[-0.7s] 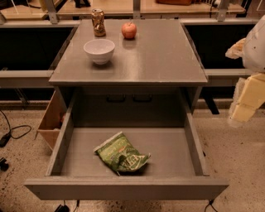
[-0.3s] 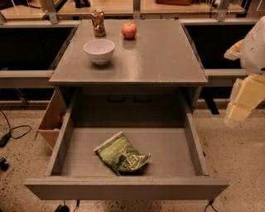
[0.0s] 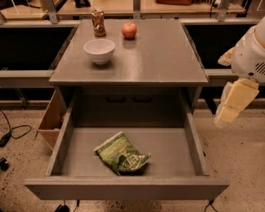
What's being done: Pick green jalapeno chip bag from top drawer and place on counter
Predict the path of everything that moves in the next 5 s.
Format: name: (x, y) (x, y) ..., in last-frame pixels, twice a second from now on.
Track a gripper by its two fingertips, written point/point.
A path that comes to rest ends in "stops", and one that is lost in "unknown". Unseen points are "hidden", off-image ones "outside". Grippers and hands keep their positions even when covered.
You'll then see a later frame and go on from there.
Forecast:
green jalapeno chip bag: (121, 154) (121, 154) (121, 154) (121, 154) (121, 154) (121, 154) (121, 154) (123, 154) (125, 154) (133, 148) (154, 125)
robot gripper: (219, 124)/(220, 62) (181, 134)/(188, 100) (154, 145)/(165, 123) (140, 153)/(151, 134) (132, 157)/(143, 138) (124, 160)/(134, 143) (121, 162)/(131, 148) (123, 160)/(130, 149) (125, 158)/(130, 151) (132, 150)/(135, 145) (152, 125)/(156, 121)

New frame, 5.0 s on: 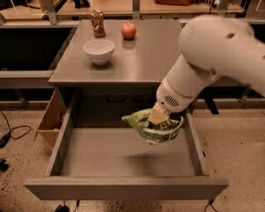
green jalapeno chip bag: (154, 125) (169, 98) (182, 65) (184, 52) (184, 40) (183, 32) (177, 36) (166, 42) (163, 46) (162, 56) (160, 64)
robot gripper: (152, 125)/(156, 121) (167, 94)/(170, 89) (180, 58)/(183, 54) (182, 45)/(186, 41) (183, 34)/(186, 31) (182, 26)/(185, 24) (175, 30)/(178, 28) (164, 36)/(167, 34) (158, 39)/(163, 36) (152, 39)/(162, 34) (146, 37)/(160, 30)

